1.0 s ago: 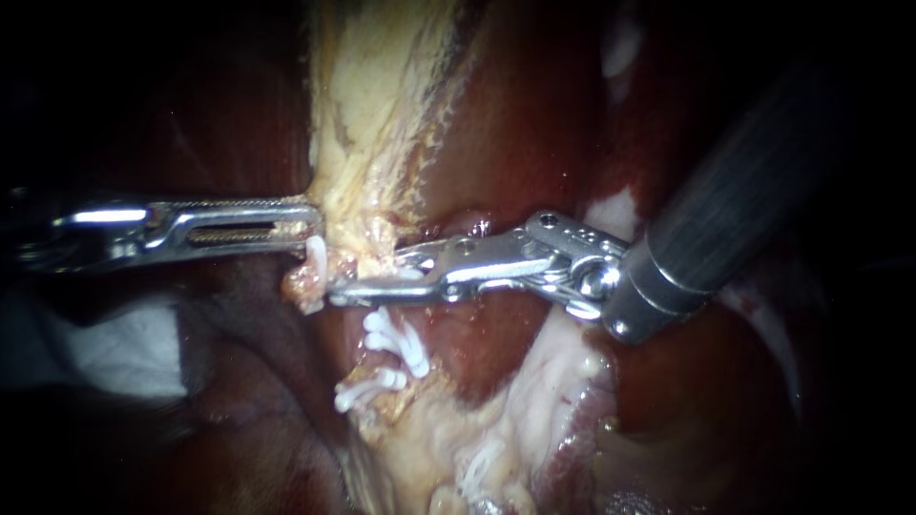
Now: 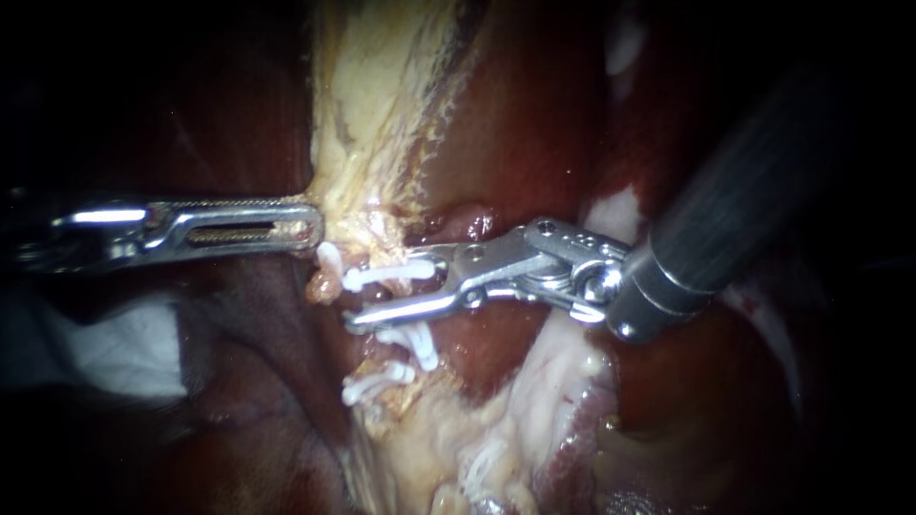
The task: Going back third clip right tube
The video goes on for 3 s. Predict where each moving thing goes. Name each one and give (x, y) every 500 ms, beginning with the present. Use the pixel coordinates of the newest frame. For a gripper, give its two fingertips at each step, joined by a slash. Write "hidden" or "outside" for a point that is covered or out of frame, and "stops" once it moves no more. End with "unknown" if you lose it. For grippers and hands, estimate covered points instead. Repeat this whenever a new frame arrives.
white surgical clip: (389, 273) (386, 265) (384, 263) (383, 262) (388, 260) (419, 259) (438, 259)
yellowish gallbladder: (384, 109) (384, 106) (382, 104) (382, 104) (386, 104) (403, 104) (414, 104)
left gripper: (318, 217)/(321, 229) (316, 217)/(319, 230) (316, 217)/(319, 230) (315, 217)/(318, 230) (322, 217)/(325, 230) (359, 214)/(364, 226) (382, 213)/(388, 225)
right gripper: (358, 255)/(346, 325) (389, 239)/(385, 315) (432, 259)/(439, 336) (498, 250)/(506, 336) (542, 249)/(555, 341) (549, 254)/(562, 346) (553, 257)/(567, 348)

